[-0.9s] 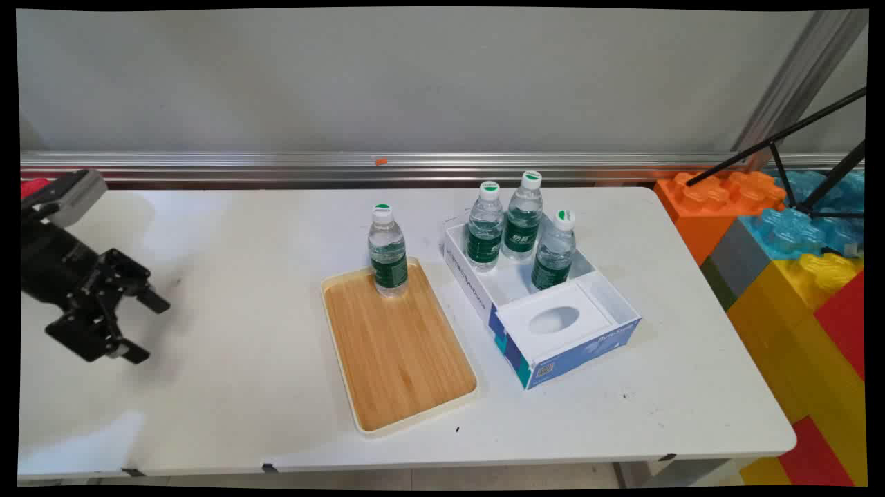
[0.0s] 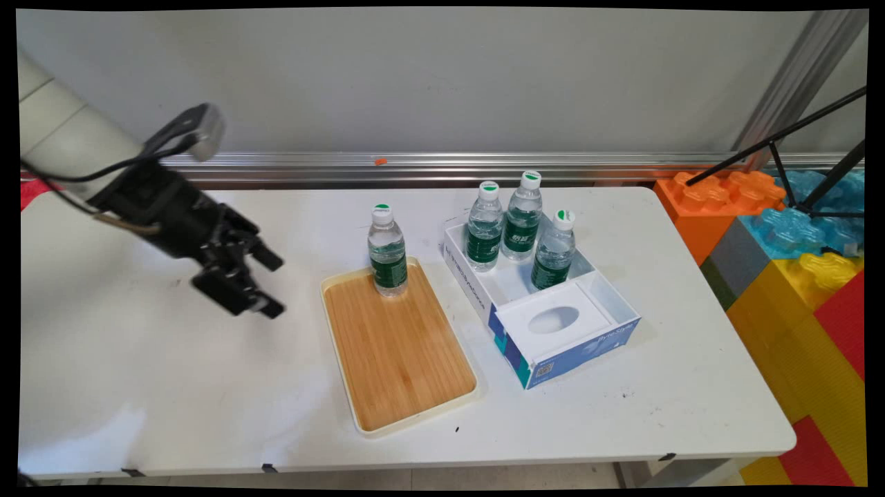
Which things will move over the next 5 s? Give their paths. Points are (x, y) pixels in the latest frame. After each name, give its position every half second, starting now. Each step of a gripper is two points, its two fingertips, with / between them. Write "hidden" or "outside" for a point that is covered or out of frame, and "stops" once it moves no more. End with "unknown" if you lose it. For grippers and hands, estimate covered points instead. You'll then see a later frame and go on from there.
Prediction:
water bottle with green label: (555, 255) (555, 255) (555, 255) (555, 255) (555, 255) (555, 255) (555, 255) (555, 255) (556, 247) (560, 216) (547, 193)
gripper: (279, 312)/(278, 265) (363, 294)/(349, 249) (455, 268)/(434, 233) (500, 266)/(479, 233) (542, 265)/(521, 233) (560, 272)/(541, 239) (566, 272)/(550, 243) (572, 272)/(559, 246) (579, 262)/(567, 239) (586, 227)/(574, 204) (575, 199)/(564, 176)

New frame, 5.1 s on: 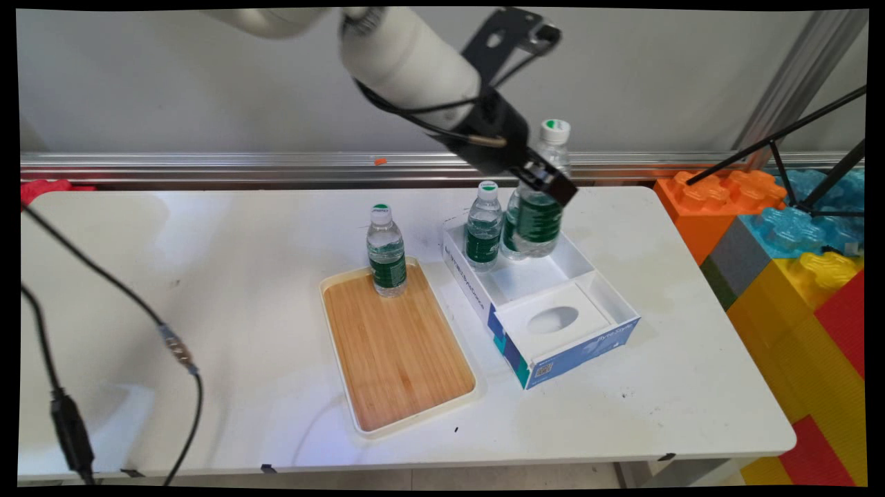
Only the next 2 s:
water bottle with green label: (542, 192) (473, 239) (431, 283) (432, 320) (439, 335)
gripper: (570, 197)/(560, 174) (492, 252)/(490, 223) (444, 300)/(447, 268) (442, 338)/(446, 304) (449, 359)/(454, 324)

